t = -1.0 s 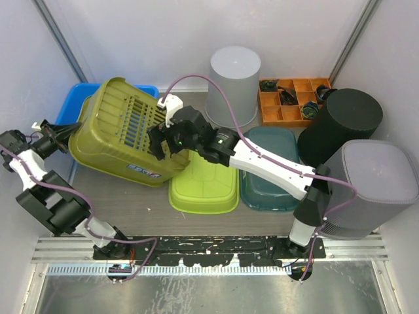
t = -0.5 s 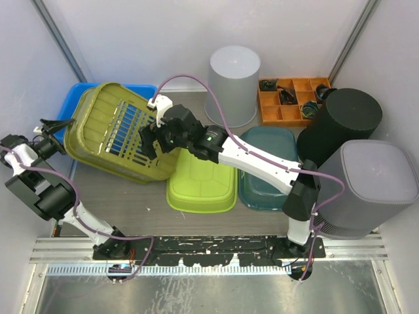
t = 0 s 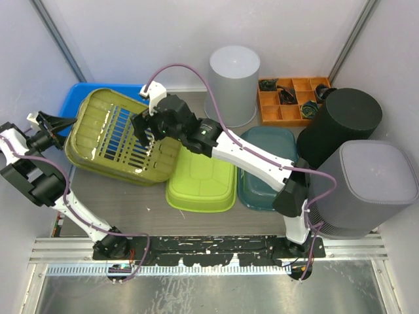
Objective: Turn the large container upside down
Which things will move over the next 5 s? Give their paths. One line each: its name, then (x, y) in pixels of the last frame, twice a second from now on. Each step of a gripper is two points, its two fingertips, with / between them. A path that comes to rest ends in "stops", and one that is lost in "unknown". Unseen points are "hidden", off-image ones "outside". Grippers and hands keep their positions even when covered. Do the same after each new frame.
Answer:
olive slotted basket: (122, 137) (126, 142) (126, 150) (122, 163) (118, 172) (111, 188) (111, 188) (109, 187) stops
robot's left gripper: (86, 137)/(77, 120) (88, 143)/(81, 126) (77, 149)/(83, 138) (49, 158)/(73, 159) (42, 150)/(68, 153) (17, 124)/(49, 125) (64, 116)/(87, 120) (111, 93)/(131, 97) (136, 111)/(157, 112) (141, 119)/(162, 121) (148, 120)/(161, 122)
robot's right gripper: (136, 134)/(158, 119) (137, 120)/(153, 107) (138, 123)/(146, 113) (136, 129)/(136, 129) (131, 140)/(131, 139) (132, 159)/(134, 154) (132, 167)/(140, 154) (163, 128)/(184, 107) (221, 130)/(246, 115) (228, 137)/(253, 124) (238, 139)/(262, 126)

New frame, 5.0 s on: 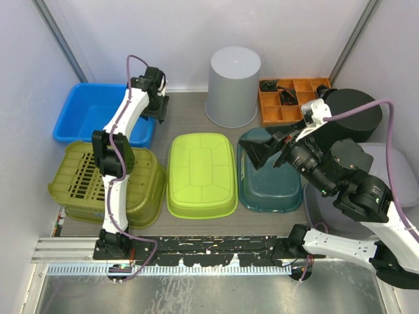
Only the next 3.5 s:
blue plastic tub: (106, 115) (116, 112) (134, 110) (146, 95) (149, 81) (134, 85) (152, 102) (162, 109)
robot's left gripper: (149, 120)/(160, 122) (153, 120)/(155, 120) (166, 113)/(169, 113) (178, 74)/(180, 73) (117, 48)/(117, 45) (86, 79)/(86, 77) (113, 118)/(114, 118) (98, 121)/(119, 118)
robot's right gripper: (238, 139)/(263, 126) (243, 139)/(268, 128) (251, 137)/(277, 127) (256, 134)/(282, 126) (245, 132)/(272, 125) (225, 131)/(252, 123) (221, 131)/(248, 123) (226, 134)/(251, 128)

